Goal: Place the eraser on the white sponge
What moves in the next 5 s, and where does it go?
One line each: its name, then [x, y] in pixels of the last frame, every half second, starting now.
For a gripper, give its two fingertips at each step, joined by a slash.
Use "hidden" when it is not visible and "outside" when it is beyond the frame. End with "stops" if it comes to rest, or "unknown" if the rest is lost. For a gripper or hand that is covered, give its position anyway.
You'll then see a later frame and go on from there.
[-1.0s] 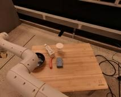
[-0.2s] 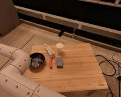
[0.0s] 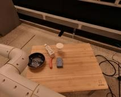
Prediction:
robot gripper: outside outside outside outside [3, 60]/[8, 59] [10, 62]/[15, 62] [19, 68]/[23, 68] [20, 69]/[24, 69] [26, 64]/[30, 65] [38, 63]/[42, 63] [49, 62]/[53, 62]

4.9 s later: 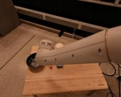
robot gripper: [47, 62]/[51, 62] [53, 62]/[58, 62] [54, 60]/[59, 60] [59, 57]/[63, 57] [57, 59]/[61, 59] [57, 60]/[61, 60] [58, 61]/[62, 62] [58, 63]/[62, 63] [58, 64]/[61, 65] stops

